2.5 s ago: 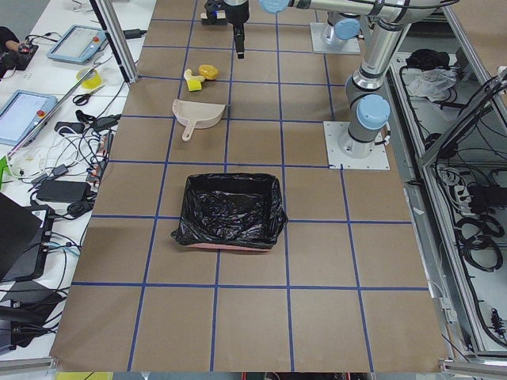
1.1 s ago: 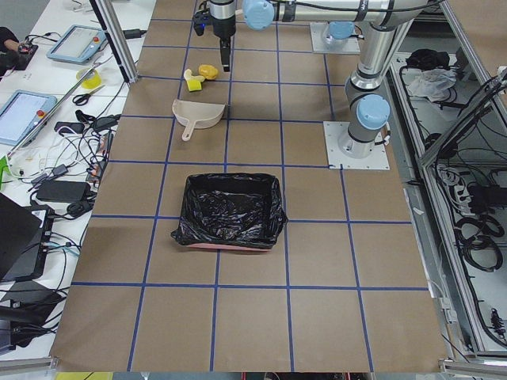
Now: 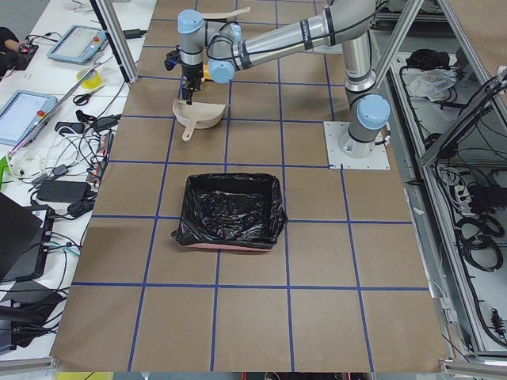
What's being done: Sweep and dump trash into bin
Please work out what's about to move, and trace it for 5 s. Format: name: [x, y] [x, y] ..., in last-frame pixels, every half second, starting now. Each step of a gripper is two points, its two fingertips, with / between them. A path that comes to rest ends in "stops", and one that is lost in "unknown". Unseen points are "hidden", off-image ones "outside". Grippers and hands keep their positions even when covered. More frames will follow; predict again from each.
beige hand brush with black bristles: [221, 17] [221, 17] [221, 17] [221, 17] [221, 17] [221, 17] [221, 17] [221, 17] [216, 19] [207, 23] [201, 35]
robot's left gripper: [188, 105]/[198, 92] [182, 111]/[200, 103] [179, 119]/[201, 118] [179, 124]/[200, 126] [181, 128]/[201, 129] [184, 131]/[204, 132] [187, 132]/[199, 133] stops
robot's right gripper: [238, 1]/outside [237, 12]/[235, 4] [239, 17]/[236, 8] [241, 19]/[239, 11] [241, 19]/[240, 13] [240, 19]/[239, 13] [240, 19]/[239, 14] [240, 18]/[239, 16] [234, 17]/[234, 15] [225, 26]/[225, 23] [218, 42]/[219, 40]

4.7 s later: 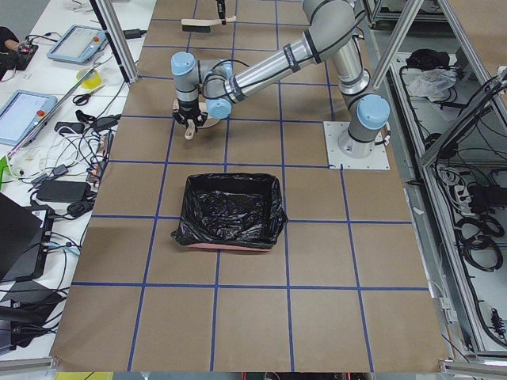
beige hand brush with black bristles: [204, 25] [199, 40] [198, 54] [201, 62] [204, 71] [204, 79] [204, 87] [204, 92] [203, 89] [200, 85] [201, 72]
robot's right gripper: [222, 31]/[222, 29] [218, 48]/[218, 45] [218, 57]/[219, 54] [221, 64]/[221, 60] [224, 73]/[225, 70] [224, 83]/[225, 80] [225, 93]/[226, 90] [224, 102]/[226, 99] [226, 106]/[228, 103] [222, 99]/[223, 96] [222, 91]/[223, 88]

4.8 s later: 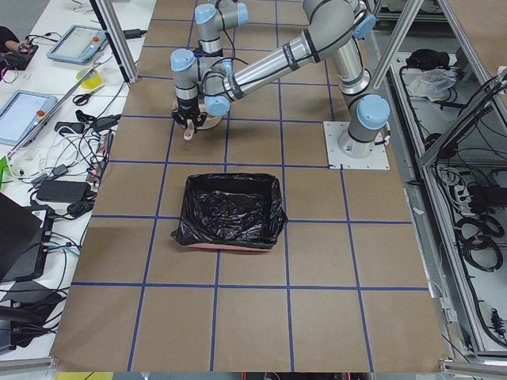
beige dustpan: [198, 116] [196, 107] [193, 98] [193, 94] [200, 104] [207, 116] [217, 148] [223, 175] [227, 186] [229, 195] [227, 192]
beige hand brush with black bristles: [199, 82] [204, 56] [209, 30] [213, 11] [214, 11] [214, 11] [214, 13] [215, 15] [217, 16] [219, 16] [221, 17]
yellow sponge piece: hidden hidden hidden [196, 97] hidden hidden hidden [221, 182] [220, 184] stops
robot's left gripper: [188, 132]/[195, 133] [188, 132]/[195, 132] [188, 125]/[196, 126] [189, 117]/[196, 117] [193, 123]/[201, 122] [210, 153]/[219, 152] [220, 185]/[230, 184] [221, 202]/[233, 200] [208, 211]/[220, 211] [196, 210]/[209, 210] [187, 200]/[200, 200]
robot's right gripper: [221, 92]/[223, 90] [220, 74]/[221, 71] [226, 28]/[227, 26] [234, 12]/[234, 9] [235, 8]/[235, 6] [233, 12]/[233, 9] [232, 14]/[232, 11] [233, 15]/[233, 12] [234, 15]/[234, 13] [234, 16]/[234, 11] [232, 13]/[233, 4]

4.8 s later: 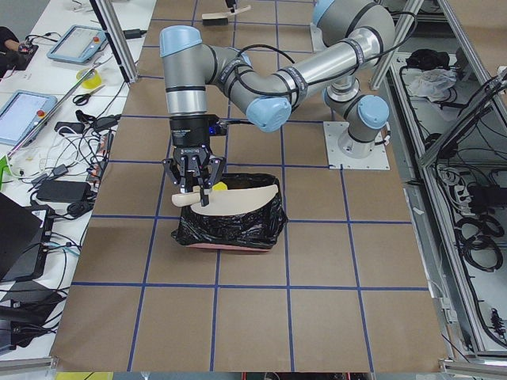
beige dustpan: [231, 200] [220, 177] [211, 166] [205, 163] [191, 143] [185, 128] [187, 121] [186, 112] [187, 111] [192, 112] [195, 112]
yellow sponge piece: [219, 188] hidden hidden [214, 215] stops
robot's left gripper: [192, 207]/[205, 207] [175, 174]/[187, 173] [170, 165]/[182, 164] [160, 157]/[170, 158] [145, 133]/[154, 136] [150, 124]/[157, 128] [160, 124]/[167, 128] [172, 126]/[180, 127] [178, 128]/[186, 129] [184, 129]/[192, 129] [188, 125]/[195, 125]
robot's right gripper: [233, 15]/[234, 7] [230, 0]/outside outside outside outside outside outside outside outside stops

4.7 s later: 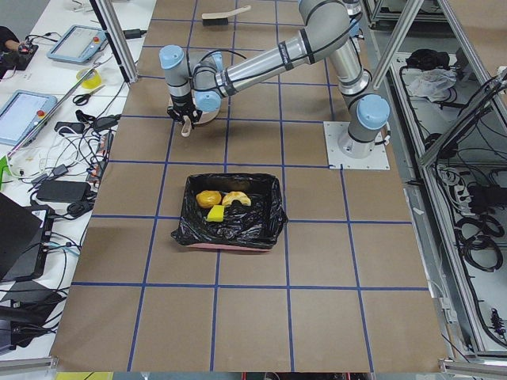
robot's left gripper: [186, 128]/[193, 128] [189, 125]/[196, 125] [188, 128]/[196, 128] [188, 129]/[195, 129] [188, 129]/[200, 130] [181, 125]/[203, 125] [189, 109]/[211, 107] [205, 91]/[227, 88] [214, 85]/[234, 78] [226, 79]/[235, 65] [230, 61]/[230, 46]

